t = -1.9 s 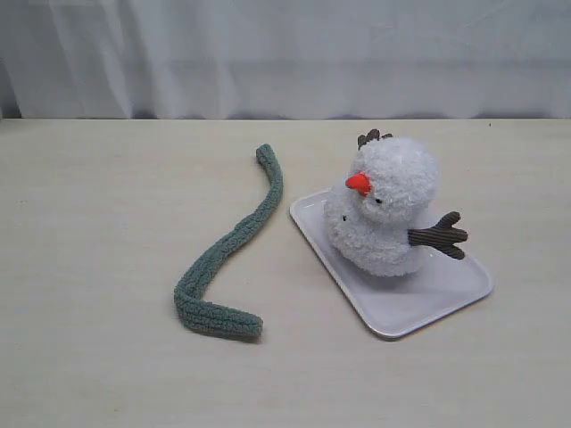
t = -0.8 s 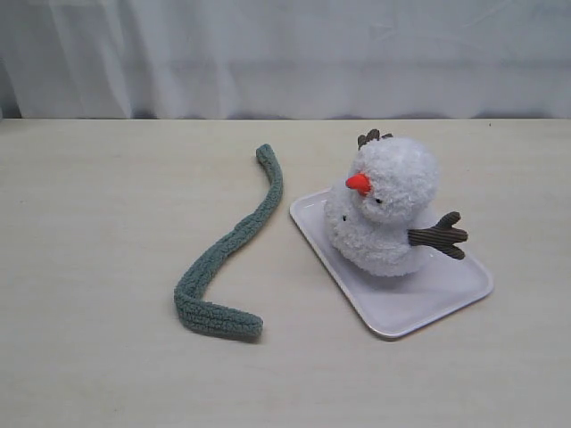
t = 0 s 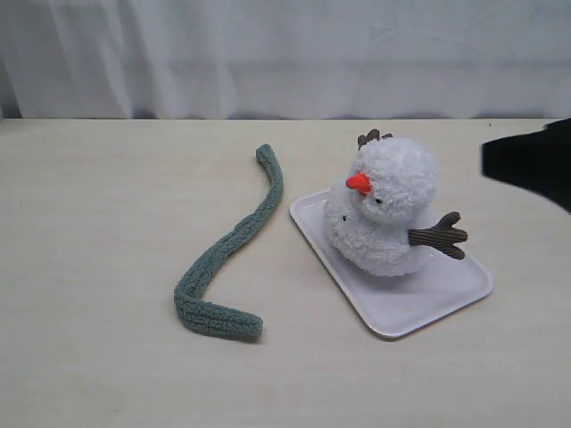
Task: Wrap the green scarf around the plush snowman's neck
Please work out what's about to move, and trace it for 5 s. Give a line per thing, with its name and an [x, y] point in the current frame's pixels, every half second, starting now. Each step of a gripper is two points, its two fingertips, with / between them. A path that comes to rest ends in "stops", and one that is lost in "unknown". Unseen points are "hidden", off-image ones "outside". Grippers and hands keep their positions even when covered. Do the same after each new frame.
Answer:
green scarf: [227, 248] [227, 248] [227, 248] [227, 248] [237, 242] [286, 210] [335, 179] [364, 157] [360, 148] [357, 139] [361, 136]
robot's right gripper: [480, 158]/[536, 142] [335, 234]/[380, 185] [231, 341]/[271, 283] [193, 350]/[230, 299] [229, 330]/[231, 326] [202, 219]/[204, 214] [321, 6]/outside outside outside [399, 10]/[404, 6] [442, 38]/[447, 35]

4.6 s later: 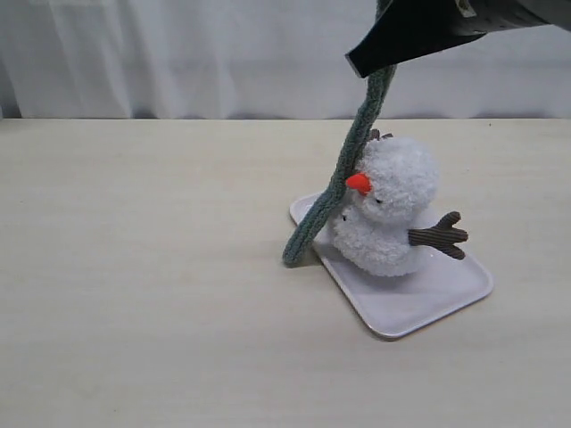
green scarf: [356, 137] [362, 136] [369, 135] [375, 137] [380, 156] [385, 174] [386, 188] [382, 193] [378, 198] [373, 199] [375, 203]
robot's right gripper: [415, 10]/[420, 7] [422, 48]/[427, 45] [419, 44]/[423, 42] [474, 48]/[479, 46] [516, 144]/[520, 142] [483, 227]/[486, 225] [479, 217]/[482, 215] [435, 256]/[439, 255] [388, 265]/[391, 264] [359, 276]/[370, 273] [343, 282]/[388, 272]

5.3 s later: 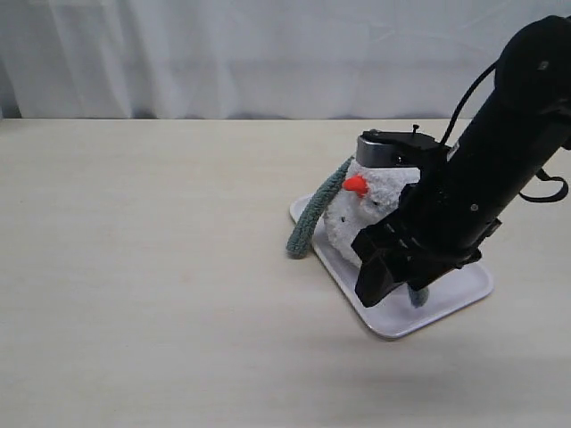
green scarf: [378, 206] [379, 207] [380, 209] [379, 213] [378, 218] [378, 218] [378, 218] [378, 218] [378, 218] [376, 218] [373, 219]
robot's right gripper: [360, 299]/[407, 287] [381, 189]/[432, 171] [461, 141]/[473, 137] [437, 163]/[441, 162] [430, 187]/[433, 186] [443, 158]/[451, 156] [407, 264]/[450, 258] [419, 293]/[463, 291] [387, 289]/[429, 282] [398, 300]/[402, 300] [374, 317]/[378, 316]

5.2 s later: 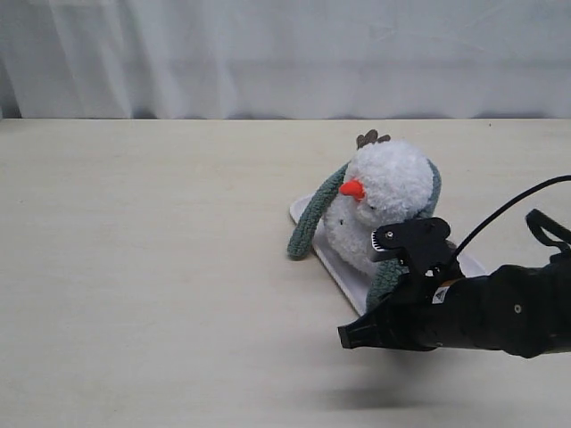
robot's right gripper: [375, 321]/[378, 320] [374, 317]/[378, 316] [375, 321]/[378, 320] [375, 326]/[378, 325] [354, 315]/[394, 300] [361, 294]/[392, 276] [441, 197]/[445, 195] [446, 185]/[449, 185] [430, 185]/[433, 185] [424, 194]/[427, 194] [433, 143]/[444, 144]

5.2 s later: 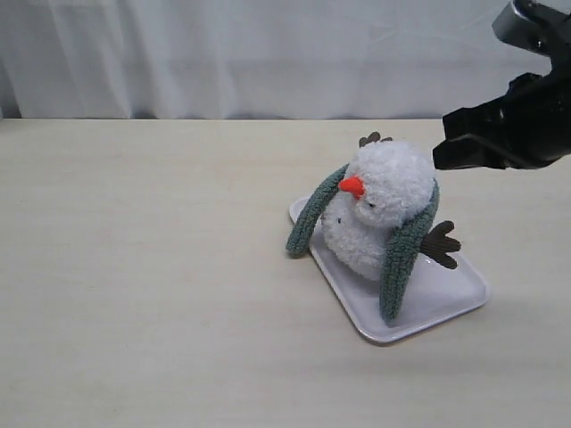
green scarf: [372, 226] [371, 226] [370, 226] [370, 226] [370, 226] [370, 226] [370, 226] [370, 226] [370, 226] [373, 224] [385, 221]
white plush snowman: [381, 211] [381, 211] [381, 211] [381, 211] [381, 210] [381, 210] [381, 210] [381, 210] [381, 210] [383, 209] [394, 204]
white rectangular tray: [387, 264] [387, 264] [387, 264] [387, 264] [387, 264] [387, 264] [387, 264] [387, 264] [387, 264] [390, 263] [400, 255]
robot's right gripper: [432, 162]/[446, 163] [418, 225]/[421, 224] [415, 245]/[418, 243] [393, 240]/[396, 239] [374, 234]/[388, 226] [352, 327]/[376, 301] [468, 312]/[498, 300] [507, 285]/[535, 289] [486, 288]/[511, 292] [476, 281]/[496, 284] [489, 261]/[496, 259]

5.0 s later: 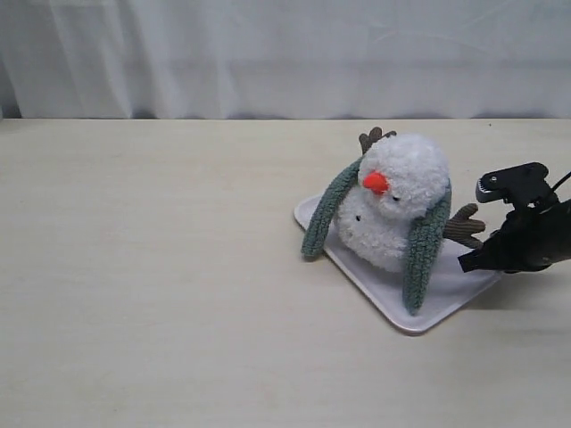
green scarf: [385, 221] [364, 225] stops
white plush snowman: [394, 204] [372, 205] stops
white rectangular tray: [400, 255] [372, 251] stops
robot's right gripper: [489, 261]/[496, 259] [455, 236]/[457, 234] [448, 218]/[472, 200] [474, 155]/[506, 141] [359, 130]/[392, 115] [292, 145]/[316, 115] [388, 143]/[409, 133] [386, 151]/[390, 149] [386, 179]/[390, 178] [352, 152]/[356, 148] [254, 233]/[274, 202]

